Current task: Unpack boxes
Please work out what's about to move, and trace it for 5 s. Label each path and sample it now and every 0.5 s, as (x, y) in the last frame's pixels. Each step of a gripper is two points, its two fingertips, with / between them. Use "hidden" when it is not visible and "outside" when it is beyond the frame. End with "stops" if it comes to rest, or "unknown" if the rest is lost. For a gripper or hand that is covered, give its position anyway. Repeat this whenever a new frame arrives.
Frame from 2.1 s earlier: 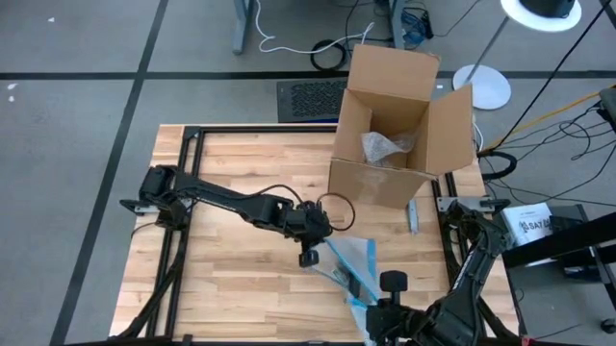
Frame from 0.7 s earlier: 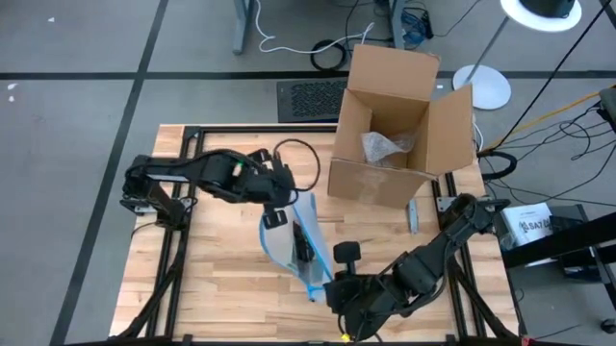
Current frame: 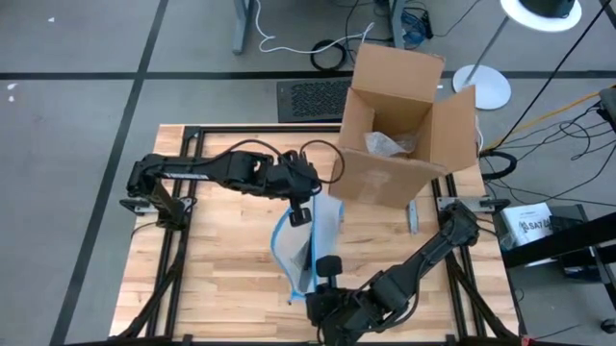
translucent zipper pouch with blue trim: (307, 245) (291, 279) (288, 273) (285, 269) (287, 269) (289, 267) (292, 264) (288, 260) (281, 257) (277, 258) (272, 260)
robot's left gripper: (314, 186)/(314, 189) (312, 173)/(315, 187) (269, 190)/(272, 205) (263, 247)/(269, 262) (280, 277)/(285, 289) (276, 271)/(283, 281) (286, 260)/(291, 268) (276, 263)/(276, 263) (268, 257)/(268, 257) (265, 252)/(265, 252) (265, 250)/(265, 250)
robot's right gripper: (306, 297)/(306, 297) (297, 294)/(297, 294) (289, 279)/(289, 279) (284, 261)/(284, 261) (284, 259)/(284, 259) (285, 259)/(285, 259) (285, 259)/(285, 259) (292, 259)/(293, 255) (319, 248)/(324, 238) (333, 258)/(337, 249) (332, 269)/(337, 262)

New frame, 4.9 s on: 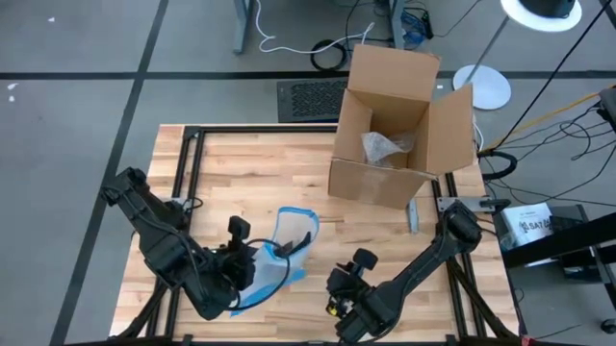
translucent zipper pouch with blue trim: (271, 261) (275, 255) (281, 256) (281, 256) (281, 256) (292, 257) (297, 260) (303, 264) (307, 267) (304, 265) (303, 264)
robot's left gripper: (264, 251)/(264, 251) (267, 245)/(267, 245) (267, 252)/(267, 252) (267, 254)/(267, 254) (266, 255)/(266, 255) (270, 246)/(270, 246) (276, 222)/(276, 222) (283, 248)/(283, 248) (284, 248)/(284, 248) (281, 241)/(281, 241) (281, 244)/(281, 244)
robot's right gripper: (331, 272)/(336, 264) (338, 254)/(343, 247) (319, 275)/(322, 265) (313, 266)/(314, 255) (309, 263)/(308, 256) (318, 265)/(318, 265) (325, 250)/(325, 250) (329, 293)/(329, 293) (322, 312)/(322, 312) (310, 310)/(310, 308) (318, 291)/(319, 285)

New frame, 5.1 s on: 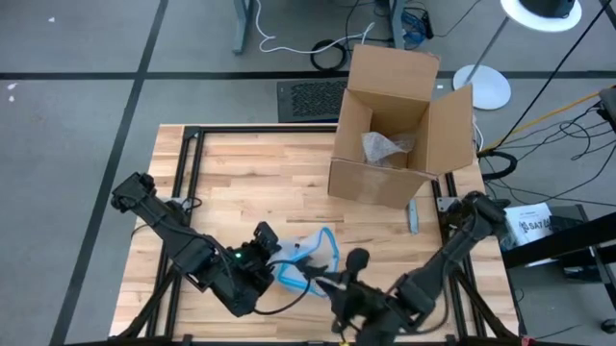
translucent zipper pouch with blue trim: (303, 263) (305, 267) (306, 270) (308, 274) (309, 277) (309, 280) (308, 283) (306, 281) (304, 286) stops
robot's left gripper: (280, 246)/(280, 246) (281, 251)/(281, 251) (282, 253)/(282, 253) (284, 257)/(284, 259) (287, 264)/(283, 276) (290, 266)/(286, 282) (298, 263)/(294, 278) (294, 266)/(294, 267) (285, 273)/(285, 273) (283, 280)/(283, 280) (282, 282)/(282, 282)
robot's right gripper: (316, 280)/(318, 274) (303, 265)/(304, 259) (295, 259)/(295, 256) (295, 259)/(295, 259) (296, 257)/(296, 257) (297, 257)/(297, 257) (297, 257)/(297, 257) (299, 256)/(299, 256) (299, 262)/(300, 256) (291, 274)/(292, 265) (285, 281)/(285, 272)

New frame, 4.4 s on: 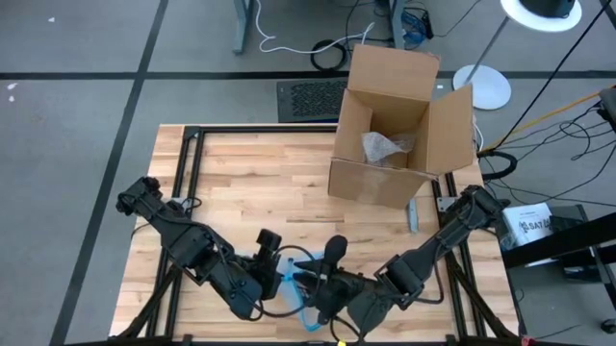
translucent zipper pouch with blue trim: (302, 287) (302, 287) (302, 287) (299, 286) (294, 282) (290, 280) stops
robot's left gripper: (283, 277)/(283, 277) (283, 282)/(283, 282) (283, 282)/(283, 282) (282, 266)/(282, 266) (278, 265)/(278, 265) (272, 262)/(272, 262) (271, 271)/(271, 271) stops
robot's right gripper: (293, 271)/(294, 263) (286, 279)/(286, 269) (285, 281)/(285, 280) (297, 291)/(297, 291) (308, 275)/(308, 275) (322, 277)/(322, 277) (303, 274)/(304, 268) (284, 276)/(286, 263) (280, 279)/(281, 265) (278, 271)/(280, 259) (281, 264)/(281, 263)

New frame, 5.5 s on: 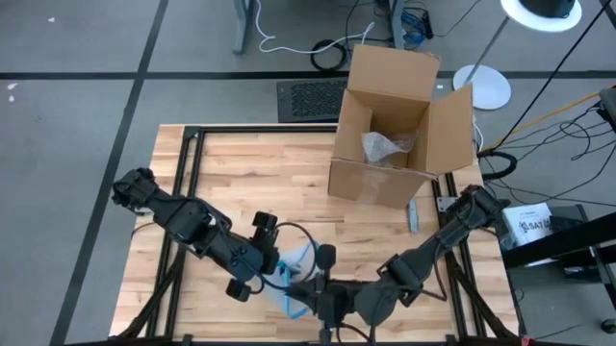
translucent zipper pouch with blue trim: (287, 278) (276, 273) (267, 268) (272, 263) (281, 259) (286, 255) (284, 253) (278, 244) (272, 232) (269, 242) (266, 251)
robot's left gripper: (278, 262)/(278, 262) (276, 259)/(276, 259) (268, 257)/(268, 257) (258, 245)/(258, 245) (259, 241)/(259, 241) (254, 232)/(254, 232) (254, 228)/(254, 228) (252, 225)/(252, 225) (259, 212)/(259, 212) (260, 246)/(260, 246) (250, 261)/(250, 261)
robot's right gripper: (283, 289)/(283, 289) (296, 292)/(296, 292) (307, 283)/(307, 283) (332, 279)/(332, 279) (370, 273)/(370, 273) (387, 284)/(387, 284) (395, 290)/(395, 290) (393, 294)/(397, 285) stops

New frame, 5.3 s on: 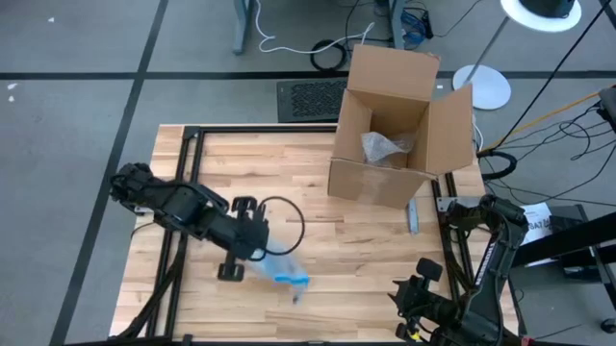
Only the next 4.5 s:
translucent zipper pouch with blue trim: (264, 258) (258, 276) (254, 297) (254, 295) (255, 284) (259, 240) (256, 198) (250, 186) stops
robot's left gripper: (257, 246)/(257, 247) (266, 242)/(263, 260) (270, 250)/(268, 270) (274, 290)/(271, 302) (267, 276)/(266, 278) (268, 231)/(268, 232) (261, 183)/(261, 184) (258, 167)/(258, 168) (301, 167)/(302, 169) (319, 160)/(320, 166)
robot's right gripper: (390, 292)/(394, 282) (389, 292)/(393, 282) (378, 303)/(382, 292) (356, 304)/(359, 294) (349, 295)/(353, 285) (348, 296)/(352, 286) (348, 303)/(351, 294) (348, 301)/(351, 291) (384, 285)/(388, 278) (393, 287)/(397, 282)

